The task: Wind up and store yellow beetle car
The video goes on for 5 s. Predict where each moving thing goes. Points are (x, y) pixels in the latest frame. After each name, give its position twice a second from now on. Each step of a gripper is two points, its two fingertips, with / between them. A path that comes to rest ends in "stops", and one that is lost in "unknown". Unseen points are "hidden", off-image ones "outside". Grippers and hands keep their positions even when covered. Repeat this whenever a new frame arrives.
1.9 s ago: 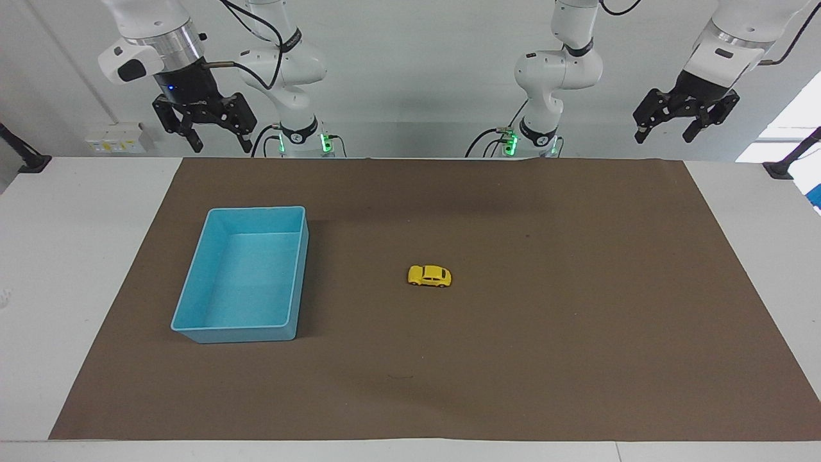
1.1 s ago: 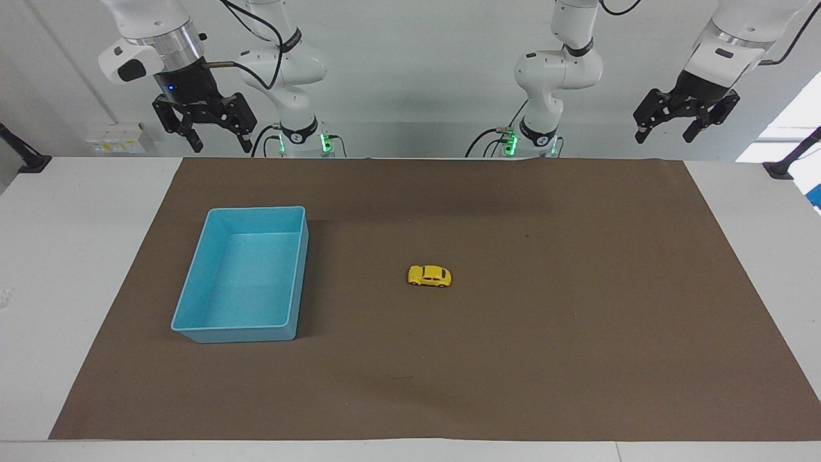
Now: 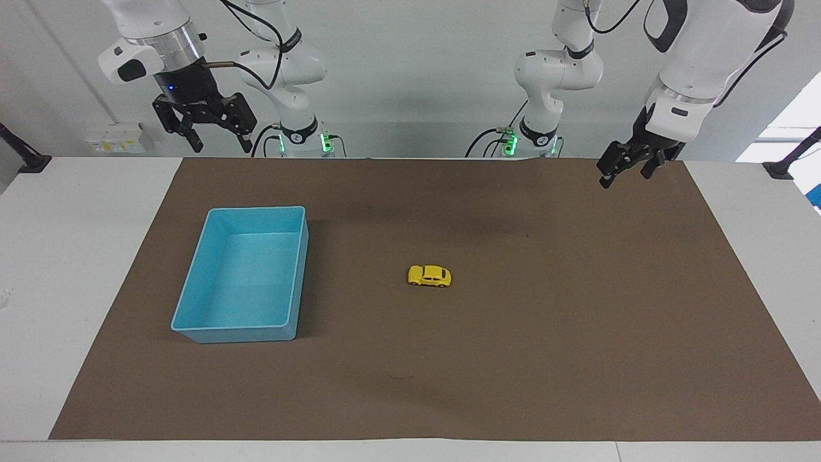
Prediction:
robot's left gripper: (609, 186)/(648, 177) (591, 207)/(617, 187) (589, 219)/(592, 190) (556, 246)/(548, 212) (501, 275)/(493, 243) (462, 281)/(456, 249) (437, 288)/(433, 258) (437, 290)/(432, 260) (436, 292)/(432, 262) (434, 286)/(432, 272) (435, 286)/(432, 272)

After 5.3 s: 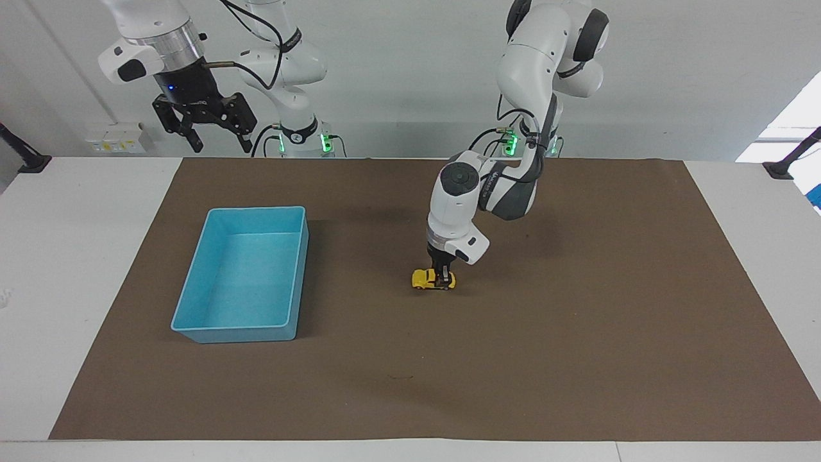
yellow beetle toy car: (434, 280) (455, 281) (477, 282) (503, 284) (519, 285) (526, 286) (425, 291) (328, 300) (319, 298) stops
robot's left gripper: (438, 287)/(436, 272) (461, 289)/(458, 274) (483, 291)/(479, 276) (507, 293)/(503, 277) (534, 295)/(529, 279) (545, 302)/(537, 276) (555, 300)/(544, 268) (560, 300)/(549, 267) (581, 297)/(571, 264) (609, 263)/(610, 233) (607, 231)/(636, 212)
robot's right gripper: (201, 149)/(247, 150) (201, 149)/(247, 150) (201, 149)/(247, 150) (201, 149)/(247, 150) (201, 149)/(247, 150) (201, 149)/(247, 150) (201, 149)/(247, 150) (204, 149)/(250, 149) (209, 152)/(257, 146) (213, 161)/(258, 140) (243, 198)/(274, 167)

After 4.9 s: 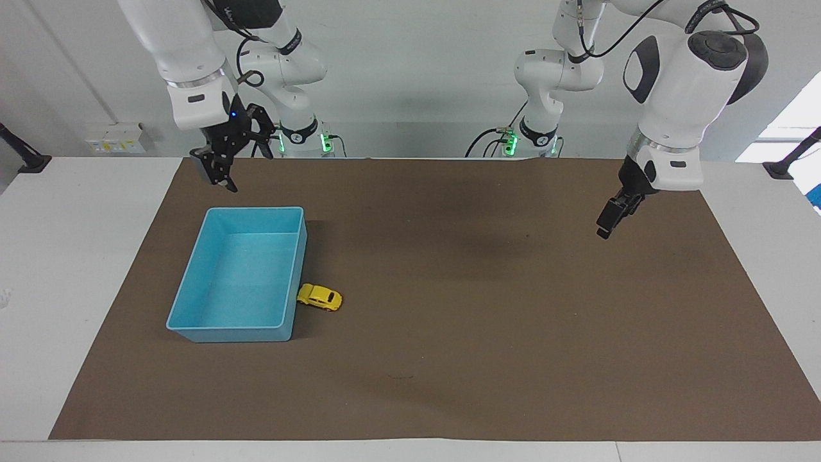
yellow beetle toy car: (319, 298) (319, 298) (319, 298) (319, 298) (319, 298) (319, 298) (319, 298) (324, 296) (336, 295) (334, 288) (280, 274)
robot's left gripper: (606, 238)/(629, 215) (622, 202)/(665, 198) (633, 168)/(678, 165) (627, 166)/(672, 165) (634, 164)/(677, 163) stops
robot's right gripper: (233, 189)/(267, 159) (271, 233)/(294, 198) (289, 274)/(305, 237) (301, 299)/(311, 263) (308, 304)/(316, 270) (314, 308)/(321, 276) (315, 306)/(321, 277) (318, 301)/(321, 286) (334, 304)/(338, 290) (329, 292)/(334, 277) (272, 280)/(277, 265)

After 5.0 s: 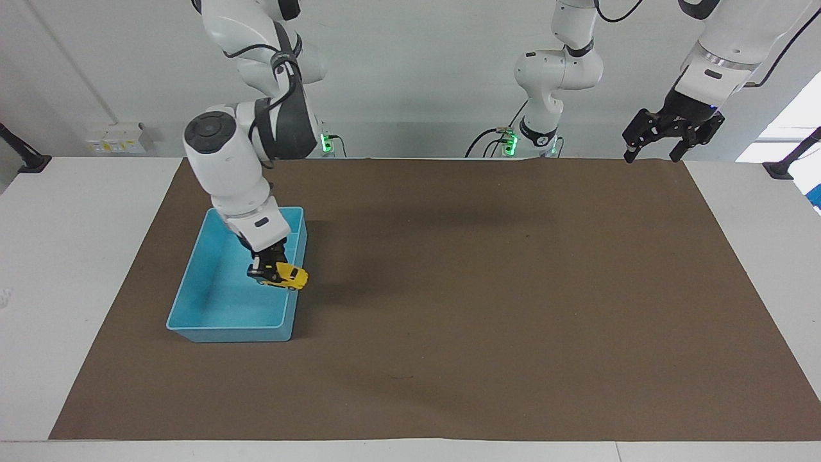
yellow beetle toy car: (282, 275) (240, 265) (246, 261) (252, 265) (254, 269) stops
robot's right gripper: (277, 280)/(283, 265) (233, 270)/(238, 254) (245, 265)/(249, 251) (247, 269)/(250, 256) (250, 272)/(254, 259) (250, 272)/(252, 259) (246, 278)/(253, 249) (239, 281)/(247, 251) (229, 281)/(244, 250) (224, 272)/(242, 240) (204, 249)/(236, 220)

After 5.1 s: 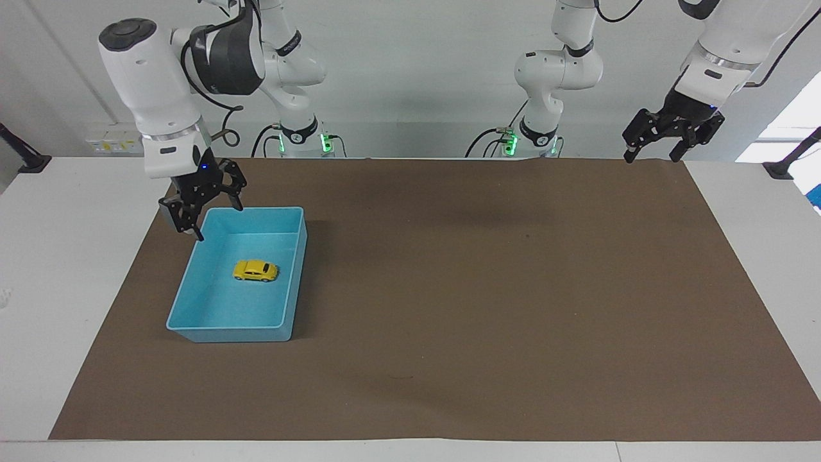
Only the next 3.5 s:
robot's right gripper: (200, 236)/(237, 209) (213, 196)/(260, 180) (192, 179)/(242, 171) (188, 155)/(235, 158) (197, 155)/(244, 157) (204, 155)/(251, 156) (203, 154)/(250, 155) (197, 154)/(244, 155)

